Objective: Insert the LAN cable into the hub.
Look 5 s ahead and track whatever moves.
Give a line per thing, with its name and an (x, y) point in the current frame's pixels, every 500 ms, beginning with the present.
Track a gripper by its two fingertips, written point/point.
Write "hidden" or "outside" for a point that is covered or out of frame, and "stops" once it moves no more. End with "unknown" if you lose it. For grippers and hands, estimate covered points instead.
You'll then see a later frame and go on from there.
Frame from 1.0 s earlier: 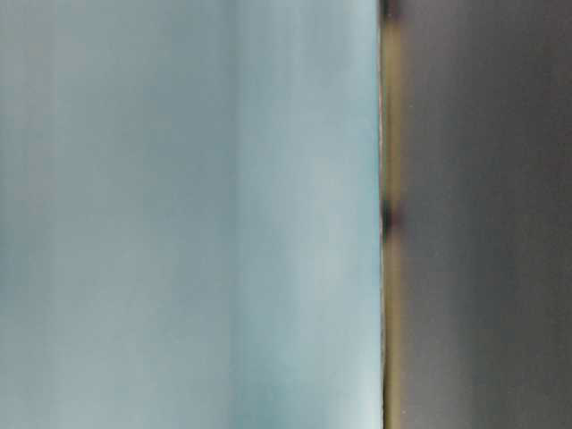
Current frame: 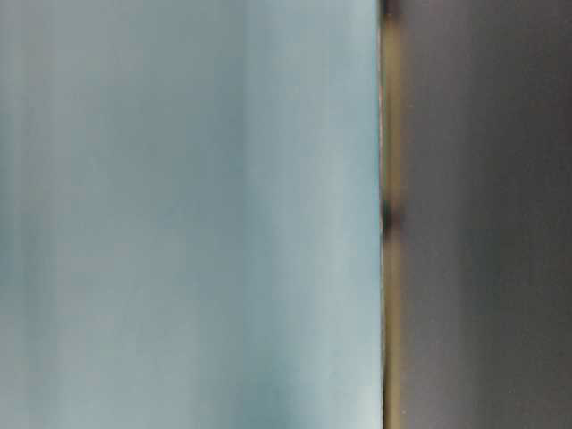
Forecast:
gray USB hub: hidden hidden hidden hidden hidden (543, 359) (510, 364) (486, 366) (480, 366) (464, 359) (453, 350)
left gripper: outside outside outside outside outside (568, 373)/(542, 366) (531, 381)/(506, 372) (505, 386)/(481, 376) (498, 386)/(474, 376) (484, 377)/(459, 367) (474, 363)/(448, 352)

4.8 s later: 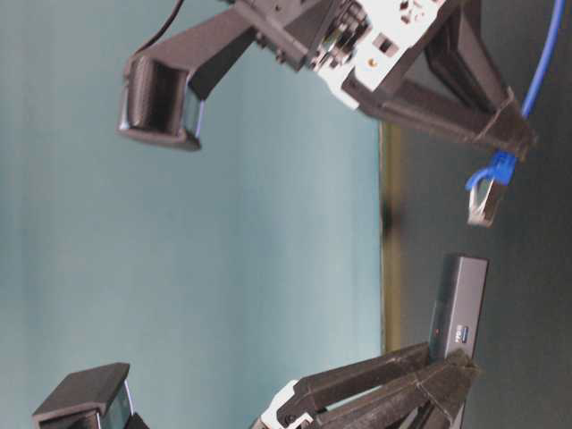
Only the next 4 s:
gray USB hub: (453, 350) (453, 348) (458, 344) (467, 342) (481, 337) (490, 332) (494, 334) (491, 334) (488, 334)
blue LAN cable: (525, 113) (522, 118) (528, 121) (532, 123) (535, 120) (542, 119) (544, 121) (540, 121) (536, 121)
left gripper: (475, 364)/(448, 353) (473, 361)/(448, 350) (478, 354)/(452, 343) (488, 349)/(462, 339) (502, 342)/(475, 330) (512, 336)/(484, 322) (516, 336)/(488, 322) (512, 335)/(485, 321) (509, 333)/(483, 320)
right gripper: (532, 145)/(518, 150) (527, 158)/(514, 163) (533, 162)/(520, 166) (539, 165)/(525, 170) (543, 162)/(530, 167) (552, 159)/(538, 165) (559, 158)/(542, 165) (565, 150)/(540, 158) (570, 143)/(539, 152)

